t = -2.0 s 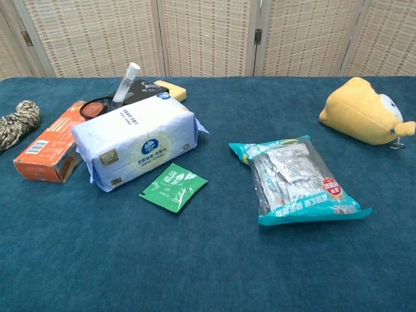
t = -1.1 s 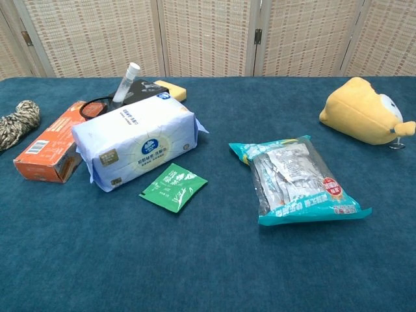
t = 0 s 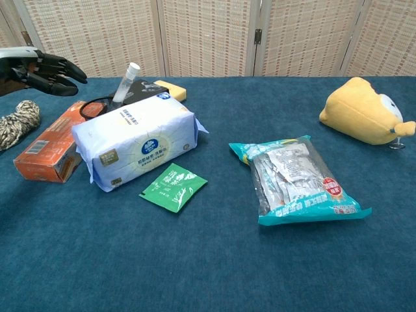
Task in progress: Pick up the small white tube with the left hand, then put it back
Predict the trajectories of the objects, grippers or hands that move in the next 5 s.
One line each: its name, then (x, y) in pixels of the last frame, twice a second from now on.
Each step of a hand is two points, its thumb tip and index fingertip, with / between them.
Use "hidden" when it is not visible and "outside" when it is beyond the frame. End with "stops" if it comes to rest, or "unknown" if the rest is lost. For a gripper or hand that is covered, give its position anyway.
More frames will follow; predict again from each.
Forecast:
small translucent tube with white cap: (117, 101) (117, 101) (117, 101) (117, 101) (118, 100) (117, 99) (114, 92) (86, 58) (68, 39) (69, 43) (86, 29)
left robot hand: (77, 91)/(86, 79) (100, 100)/(106, 84) (114, 100)/(119, 87) (119, 100)/(120, 88) (120, 101)/(120, 89) (121, 100)/(119, 89) (118, 91)/(113, 80) (89, 59)/(81, 48) (68, 34)/(61, 20) (72, 45)/(68, 23) (72, 2)/(70, 0)

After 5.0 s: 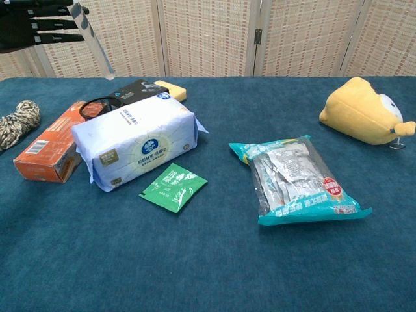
small translucent tube with white cap: (86, 29) (72, 44) (84, 36) (84, 38) (86, 43) (84, 42) (87, 57) (95, 88) (109, 102) (113, 105) (113, 105)
left robot hand: (72, 2)/(70, 0) (74, 46)/(70, 23) (83, 22)/(74, 8) (80, 21)/(72, 10) (85, 29)/(77, 16) (79, 23)/(72, 16) (87, 53)/(81, 39) (96, 87)/(91, 68) (85, 85)/(83, 53) (21, 82)/(25, 49) outside

